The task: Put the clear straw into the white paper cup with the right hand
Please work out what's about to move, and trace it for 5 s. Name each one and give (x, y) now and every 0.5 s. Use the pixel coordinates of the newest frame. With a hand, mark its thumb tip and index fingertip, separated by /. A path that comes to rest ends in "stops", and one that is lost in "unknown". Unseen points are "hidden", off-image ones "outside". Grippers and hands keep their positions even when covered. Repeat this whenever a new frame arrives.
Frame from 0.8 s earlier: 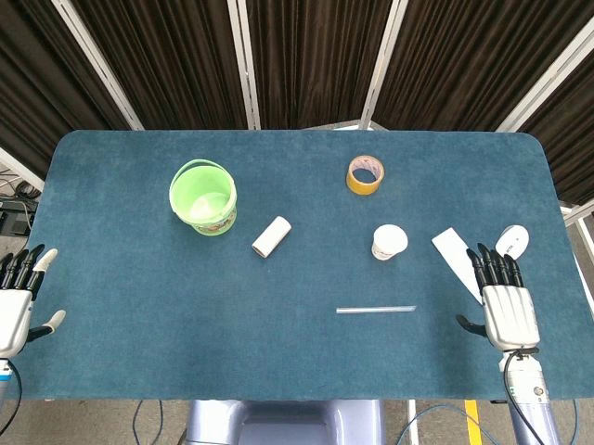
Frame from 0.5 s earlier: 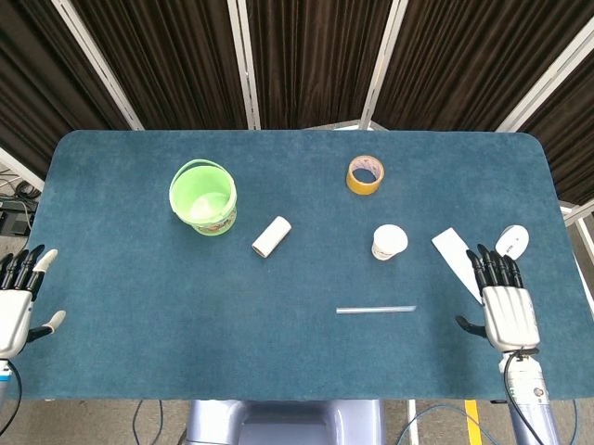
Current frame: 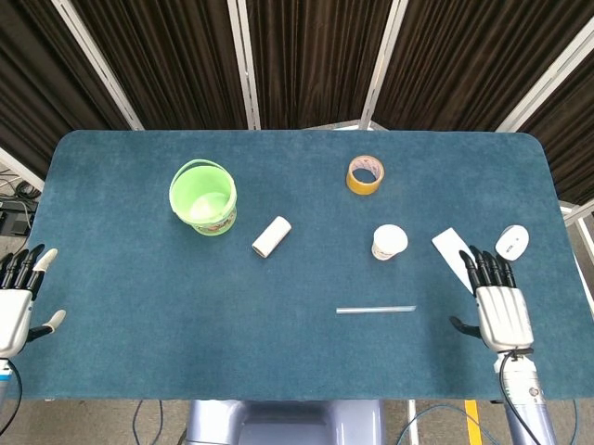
clear straw: (376, 310) (376, 310) (376, 310) (376, 310) (376, 310) (375, 309) (370, 306) (375, 304) (379, 260) (385, 209) (402, 202)
right hand: (451, 318)/(461, 251) (429, 317)/(428, 282) (395, 324)/(393, 299) (372, 321)/(369, 304) (366, 316)/(363, 302) (366, 313)/(363, 304) (363, 310)/(359, 300) (369, 309)/(366, 300) (373, 260)/(373, 250) (385, 211)/(388, 201) (404, 204)/(408, 195)

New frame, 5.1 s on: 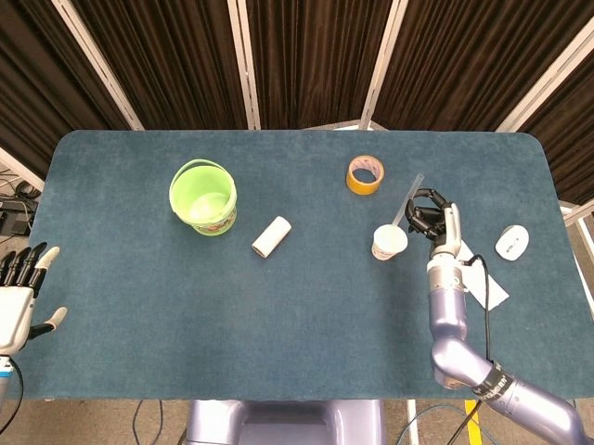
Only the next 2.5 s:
clear straw: (406, 203) (414, 214) (411, 220) (396, 227) (380, 227) (379, 227)
right hand: (408, 205)/(412, 196) (417, 215)/(421, 207) (413, 223)/(417, 215) (400, 227)/(406, 220) (401, 231)/(411, 215) (419, 241)/(437, 199)

